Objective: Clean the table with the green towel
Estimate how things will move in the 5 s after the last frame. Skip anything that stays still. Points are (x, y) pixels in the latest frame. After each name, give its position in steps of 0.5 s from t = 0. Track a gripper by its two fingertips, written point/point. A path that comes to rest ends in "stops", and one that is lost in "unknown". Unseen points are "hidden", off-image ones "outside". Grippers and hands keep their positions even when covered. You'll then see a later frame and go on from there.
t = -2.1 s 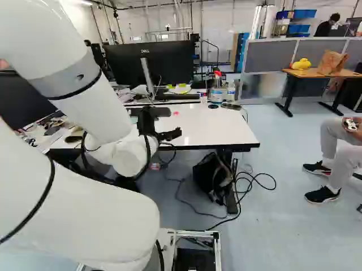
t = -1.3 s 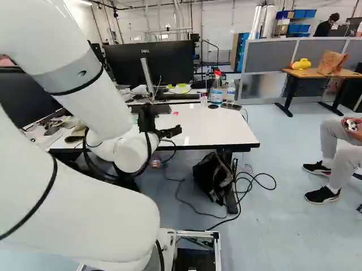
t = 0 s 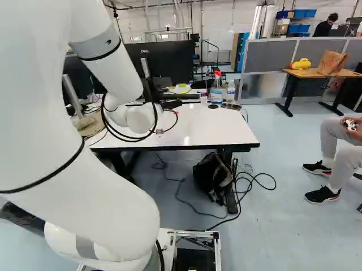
robot's right gripper: (157, 102)/(180, 101) (157, 99)/(178, 98) (154, 96)/(175, 95) (150, 95)/(171, 94) (148, 97)/(167, 96) (145, 102)/(164, 102) (141, 108)/(159, 108) (137, 114)/(154, 113) (140, 115)/(152, 113) (145, 114)/(147, 114) (144, 110)/(146, 110)

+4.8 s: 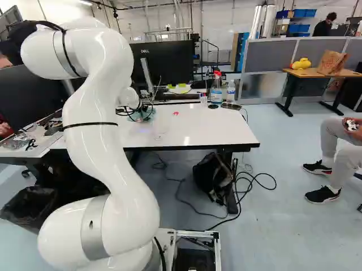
green towel: (143, 115) (142, 111) (144, 107) (150, 107) (157, 107) (165, 107) (171, 109) (175, 113) (175, 114) (176, 114) (180, 113)
robot's right gripper: (145, 112)/(147, 112) (143, 107)/(146, 107) (145, 104)/(147, 104) (152, 104)/(154, 104) (159, 104)/(161, 104) (166, 103)/(168, 103) (173, 105)/(176, 105) (177, 109)/(179, 109) (177, 112)/(179, 112) (177, 115)/(179, 115) (184, 114)/(186, 114)

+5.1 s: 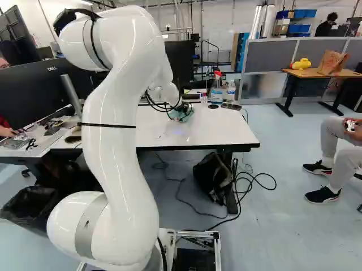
green towel: (182, 113) (184, 111) (180, 110) (176, 111) (177, 112) (178, 113) (179, 113) (182, 112) (183, 111) (177, 112) (174, 113)
robot's right gripper: (185, 114)/(187, 114) (188, 111)/(190, 111) (183, 110)/(185, 110) (177, 111)/(179, 111) (173, 114)/(175, 114) (177, 116)/(180, 116) (184, 114)/(187, 115) (188, 112)/(190, 112) (185, 110)/(187, 110) (179, 111)/(181, 111) (175, 113)/(177, 114)

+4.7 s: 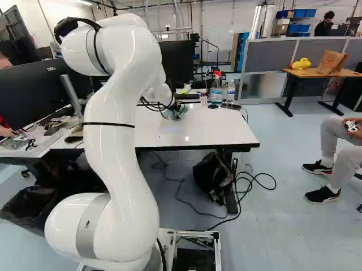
green towel: (175, 112) (174, 114) (175, 114) (176, 114) (170, 112) (163, 112) (156, 114) (154, 114) (155, 111) (160, 108) (165, 106)
robot's right gripper: (177, 112)/(179, 112) (175, 115)/(177, 115) (180, 116)/(182, 116) (179, 113)/(181, 113) (172, 108)/(174, 108) (164, 108)/(166, 108) (157, 110)/(159, 110) (155, 110)/(157, 110) (155, 105)/(158, 105) (160, 102)/(162, 102) (167, 102)/(169, 102)

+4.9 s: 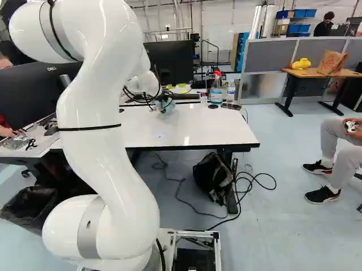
green towel: (164, 106) (167, 108) (169, 110) (169, 112) (167, 113) (164, 114) (159, 114) (159, 111) (162, 113) (161, 114) (158, 116)
robot's right gripper: (166, 102)/(168, 102) (171, 103)/(173, 103) (171, 107)/(173, 107) (171, 111)/(174, 111) (171, 112)/(173, 112) (165, 114)/(167, 114) (160, 112)/(162, 112) (162, 110)/(165, 110) (165, 111)/(167, 111) (165, 114)/(167, 114) (162, 117)/(164, 117)

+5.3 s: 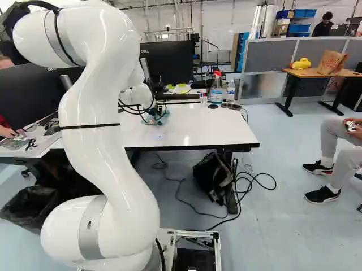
green towel: (157, 117) (156, 114) (159, 114) (163, 114) (159, 113) (152, 111) (145, 111) (140, 113) (139, 111) (138, 106) (134, 107)
robot's right gripper: (159, 116)/(161, 116) (157, 113)/(159, 113) (162, 112)/(164, 112) (165, 113)/(167, 113) (162, 109)/(164, 109) (154, 105)/(157, 105) (147, 107)/(149, 106) (142, 108)/(144, 108) (142, 107)/(144, 107) (141, 101)/(143, 101) (135, 104)/(138, 103)

